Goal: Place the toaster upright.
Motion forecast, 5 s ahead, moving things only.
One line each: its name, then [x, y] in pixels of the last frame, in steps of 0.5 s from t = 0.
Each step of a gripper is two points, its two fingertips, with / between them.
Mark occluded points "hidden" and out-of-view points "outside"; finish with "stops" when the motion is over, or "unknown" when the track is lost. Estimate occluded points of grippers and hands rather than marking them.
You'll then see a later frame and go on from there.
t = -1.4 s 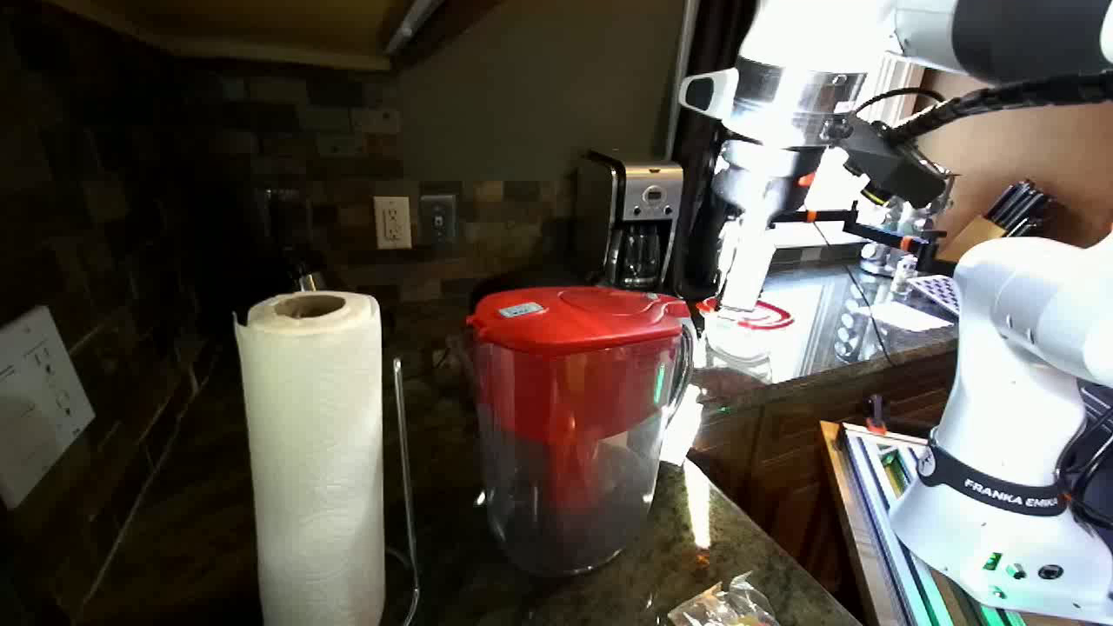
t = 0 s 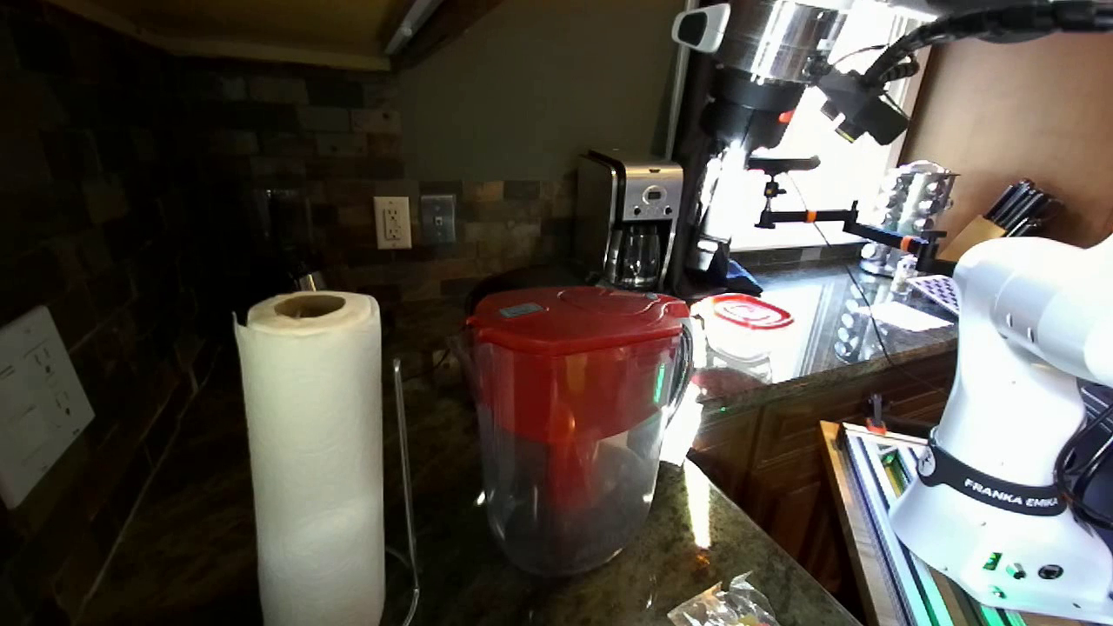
gripper: [695, 223]/[695, 261] [671, 196]/[685, 243] [662, 231]/[680, 281] [663, 244]/[680, 294] [663, 245]/[680, 295] [647, 250]/[665, 300] [619, 255]/[636, 306] [617, 260]/[627, 311] [615, 276]/[621, 328] [609, 282]/[613, 334] [601, 277]/[604, 330]

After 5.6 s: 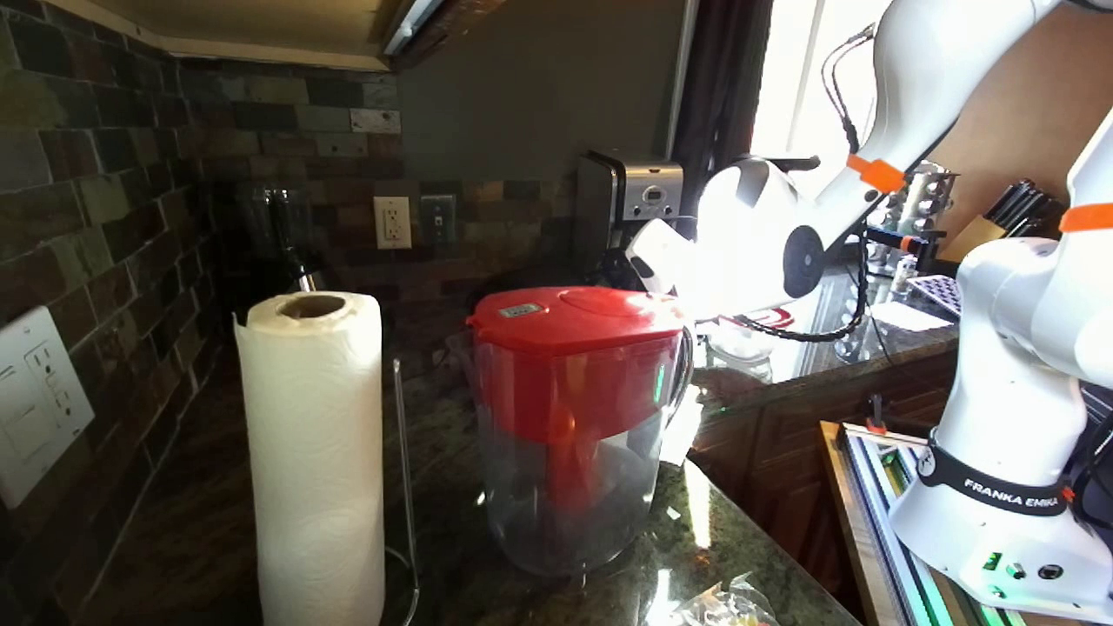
gripper: [590, 277]/[592, 330] [584, 278]/[585, 328] [578, 283]/[579, 320] [576, 278]/[576, 311] [570, 265]/[569, 294] [560, 258]/[560, 286] [552, 251]/[553, 277] [550, 245]/[551, 268] [557, 245]/[555, 265] [566, 254]/[559, 271] [574, 264]/[566, 278]

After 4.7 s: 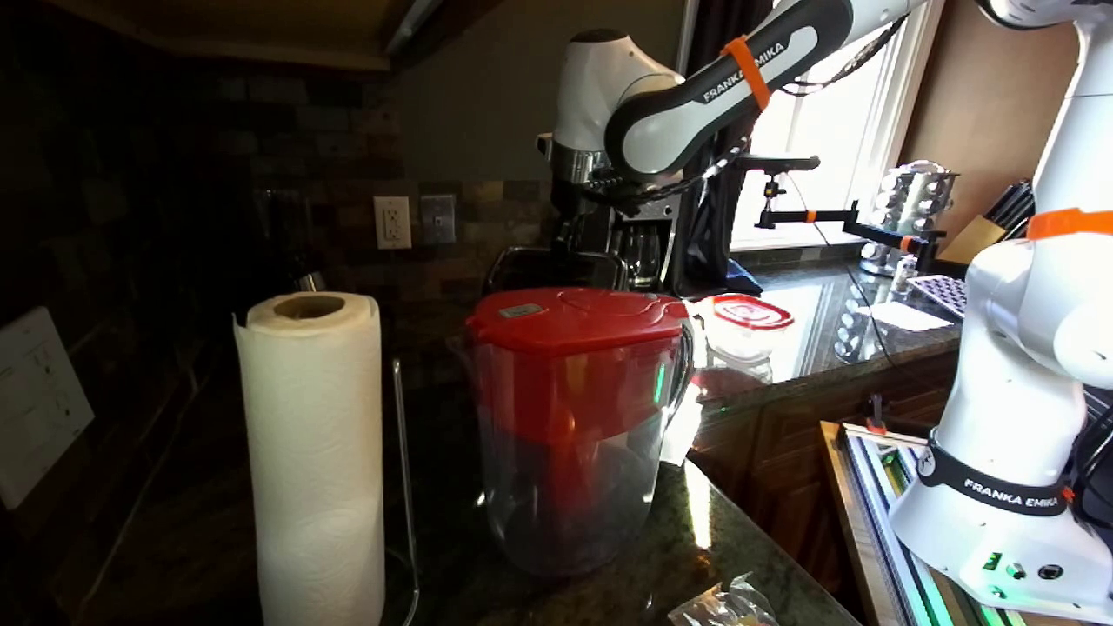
gripper: [570, 259]/[562, 274] [576, 265]/[568, 279] [585, 267]/[574, 280] [595, 270]/[583, 282] [600, 270]/[587, 282] [610, 266]/[592, 282] [608, 262]/[592, 277] [601, 243]/[582, 260] [615, 222]/[592, 242] [661, 225]/[644, 245] [693, 238]/[681, 260]

